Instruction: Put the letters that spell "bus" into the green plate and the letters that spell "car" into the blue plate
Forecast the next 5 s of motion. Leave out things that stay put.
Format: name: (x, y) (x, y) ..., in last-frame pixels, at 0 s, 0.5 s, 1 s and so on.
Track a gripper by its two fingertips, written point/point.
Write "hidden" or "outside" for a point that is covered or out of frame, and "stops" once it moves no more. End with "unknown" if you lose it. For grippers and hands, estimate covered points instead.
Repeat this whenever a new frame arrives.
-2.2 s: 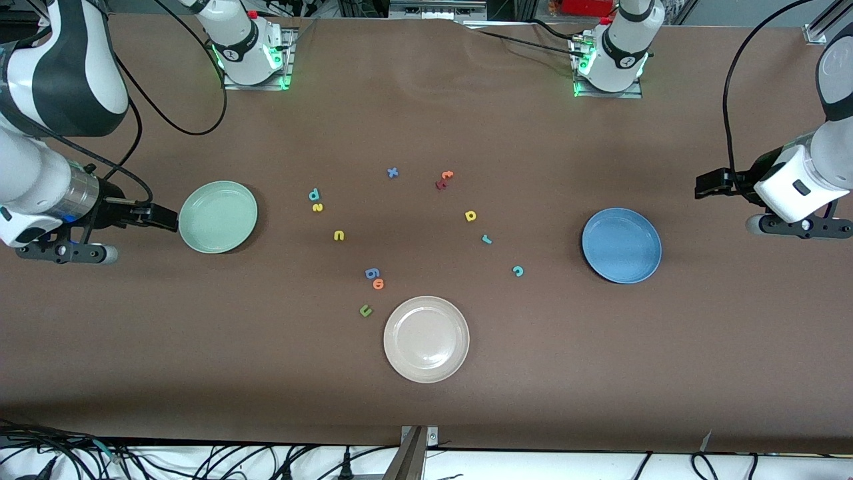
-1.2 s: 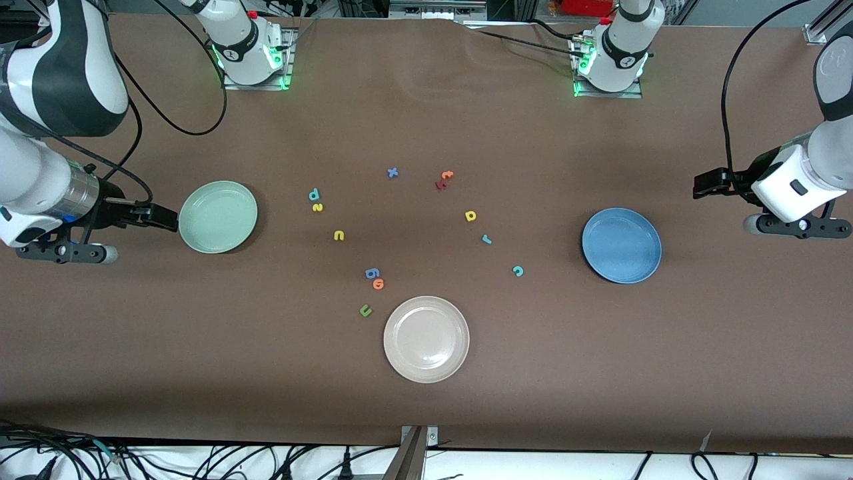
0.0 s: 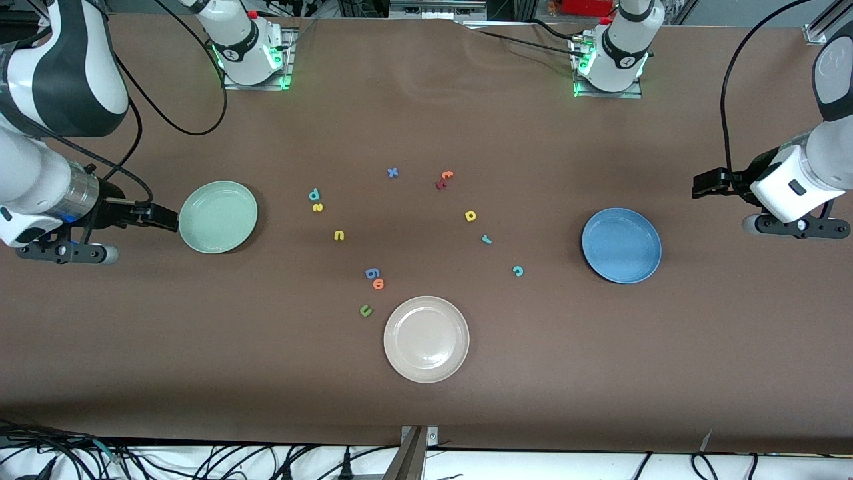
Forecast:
robot's left gripper: (695, 193)/(745, 197) (656, 202)/(702, 206) (549, 239)/(587, 233) (506, 249)/(538, 241) (501, 265)/(534, 257) (499, 273)/(530, 264) (505, 273)/(524, 268) (511, 272)/(521, 269) (521, 268)/(531, 265) (564, 264)/(574, 263) (604, 248)/(616, 249)
robot's right gripper: (128, 224)/(175, 227) (130, 224)/(176, 227) (163, 210)/(209, 214) (245, 204)/(287, 212) (296, 222)/(334, 227) (320, 231)/(355, 232) (331, 234)/(351, 234) (329, 233)/(352, 234) (329, 234)/(351, 234) (336, 236)/(345, 236) (310, 237)/(320, 237)

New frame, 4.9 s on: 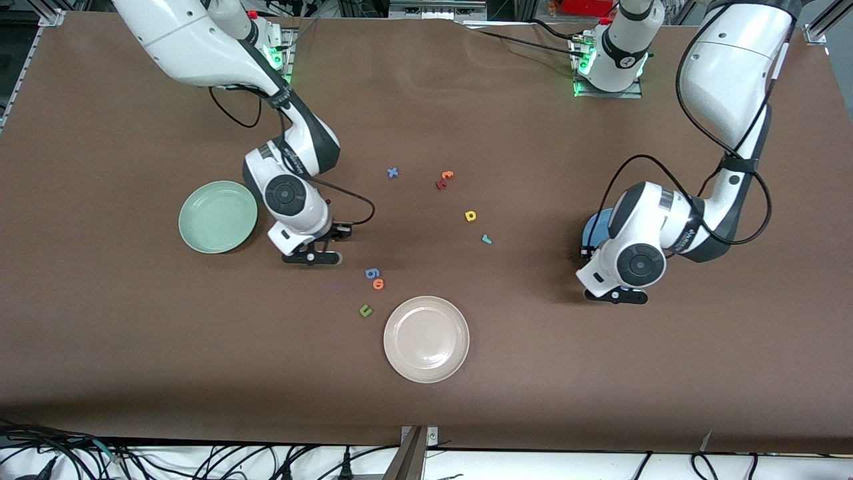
robot's left gripper: (598, 251)/(608, 251) (595, 242)/(623, 248) (518, 249)/(553, 244) (475, 250)/(506, 237) (470, 250)/(499, 235) (466, 247)/(490, 233) (470, 243)/(485, 235) (473, 242)/(484, 235) stops
robot's right gripper: (327, 237)/(336, 237) (241, 229)/(252, 230) (192, 229)/(202, 229) (193, 227)/(202, 226) (201, 220)/(230, 220) (265, 209)/(301, 209) (295, 210)/(326, 209) (308, 208)/(335, 208) (310, 208)/(331, 208) (316, 209)/(325, 209) (298, 209)/(308, 209)

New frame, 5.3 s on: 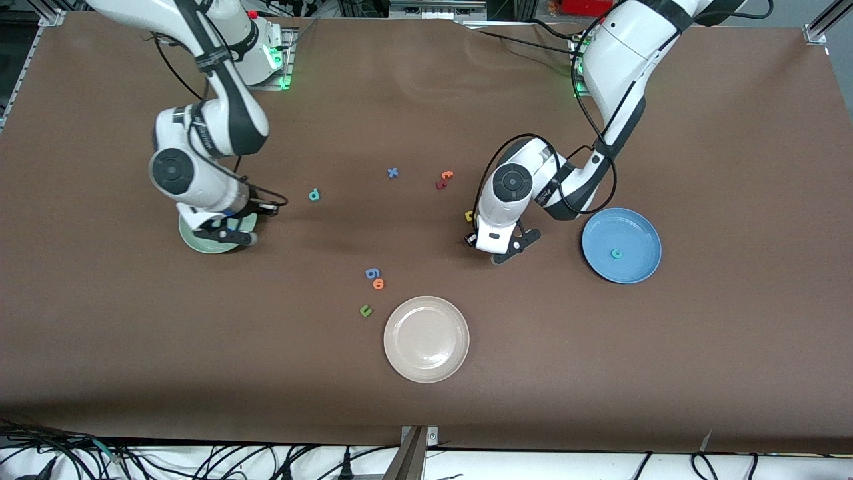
robot's left gripper: (480, 241)/(487, 236) (481, 240)/(486, 237) (481, 240)/(486, 237) (499, 242)/(504, 238) (551, 242)/(557, 240) (615, 247)/(622, 247) (605, 245)/(633, 244) (524, 244)/(559, 234) (466, 233)/(497, 220) (467, 230)/(495, 214) (453, 221)/(480, 206)
robot's right gripper: (261, 211)/(271, 212) (224, 219)/(234, 220) (219, 221)/(239, 222) (234, 205)/(268, 210) (287, 189)/(319, 197) (298, 189)/(328, 195) (302, 192)/(327, 195) (307, 194)/(324, 195) (310, 194)/(320, 195) (295, 194)/(305, 195) (227, 207)/(238, 208)

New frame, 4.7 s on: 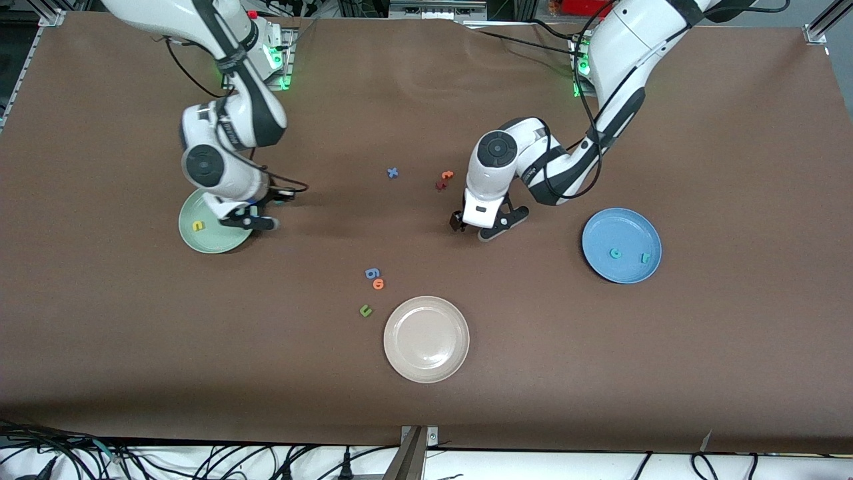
robot's left gripper: (461, 227)/(489, 211) (455, 220)/(480, 206) (461, 217)/(475, 209) (463, 216)/(473, 210) (464, 216)/(472, 211) (504, 229)/(513, 225) (590, 240)/(601, 239) (611, 241)/(631, 243) (626, 228)/(666, 231) (673, 210)/(719, 210) (726, 172)/(778, 161)
robot's right gripper: (275, 197)/(285, 198) (219, 208)/(230, 209) (205, 215)/(220, 216) (181, 218)/(217, 219) (125, 210)/(170, 212) (124, 218)/(169, 221) (121, 216)/(168, 218) (118, 216)/(165, 217) (107, 215)/(156, 215) stops

